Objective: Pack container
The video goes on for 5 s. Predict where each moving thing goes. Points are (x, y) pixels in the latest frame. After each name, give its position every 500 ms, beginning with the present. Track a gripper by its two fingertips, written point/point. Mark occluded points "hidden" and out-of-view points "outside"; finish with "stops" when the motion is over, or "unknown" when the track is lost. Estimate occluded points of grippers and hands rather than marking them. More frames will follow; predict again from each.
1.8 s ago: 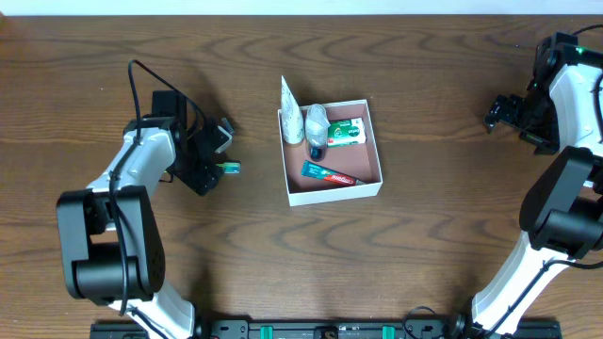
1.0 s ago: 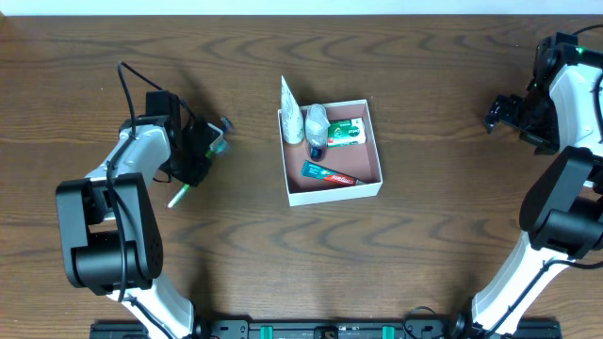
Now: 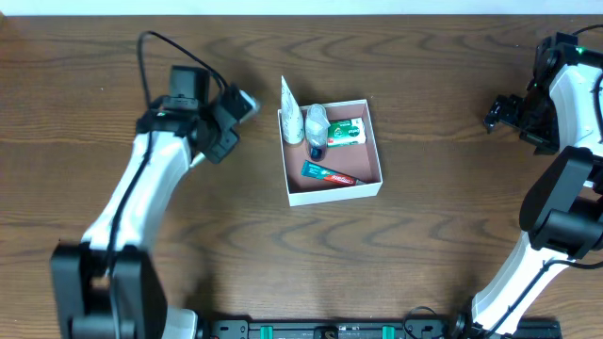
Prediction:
green and white toothbrush: (223, 134) (211, 110) (282, 127) (328, 167) hidden hidden hidden (329, 181) stops
robot's left gripper: (223, 130)/(224, 131) (218, 106)/(218, 107) (290, 130)/(291, 131) (323, 159)/(323, 160) (327, 151)/(327, 165) (337, 146)/(337, 166) (309, 100)/(323, 125) (151, 78)/(188, 89) (181, 120)/(211, 131) (192, 135)/(219, 146) (206, 137)/(215, 141)

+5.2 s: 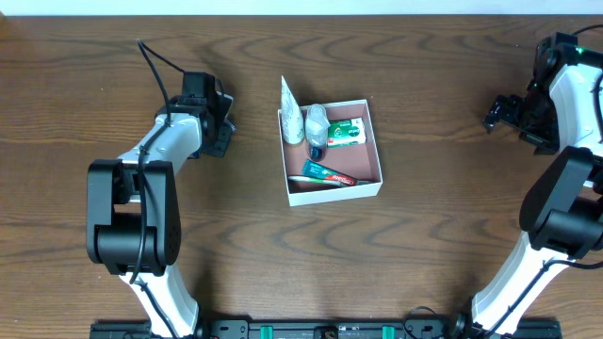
blue razor: (214, 139) (216, 142) (218, 139) (249, 101) (305, 108) (360, 154) hidden hidden (326, 163) stops
robot's left gripper: (206, 138)/(215, 141) (210, 145)/(212, 145) (213, 141)/(214, 141) (201, 68)/(202, 69) (325, 119)/(326, 121) (345, 151)/(345, 153) (330, 157)/(331, 163) (337, 149)/(339, 172) (368, 157)/(370, 186) (176, 64)/(235, 84) (134, 68)/(195, 69)

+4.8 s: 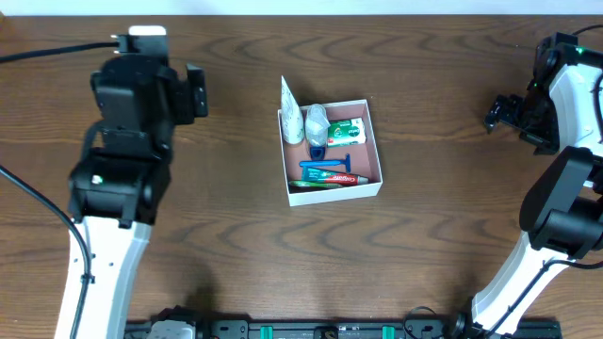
robot's left gripper: (123, 67)/(188, 67) (134, 79)/(201, 84) (126, 143)/(194, 150) (149, 186)/(210, 196) (191, 194)/(238, 201) (200, 209)/(243, 215) (194, 213)/(238, 216) (166, 186)/(216, 188) stops

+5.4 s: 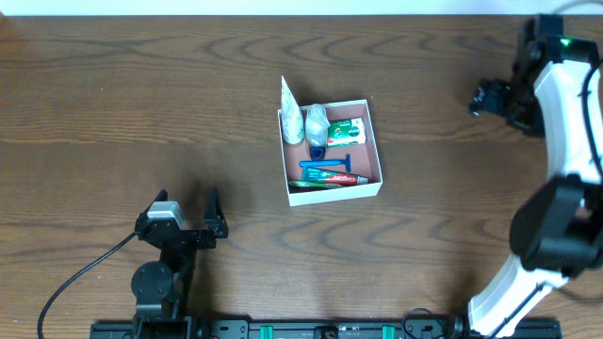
robot's right gripper: (477, 113)/(522, 130) (399, 136)/(455, 131) (426, 123)/(476, 120) (443, 173)/(491, 169) (433, 186)/(479, 181) (428, 192)/(475, 186) (435, 191)/(486, 185) (440, 190)/(492, 186) stops

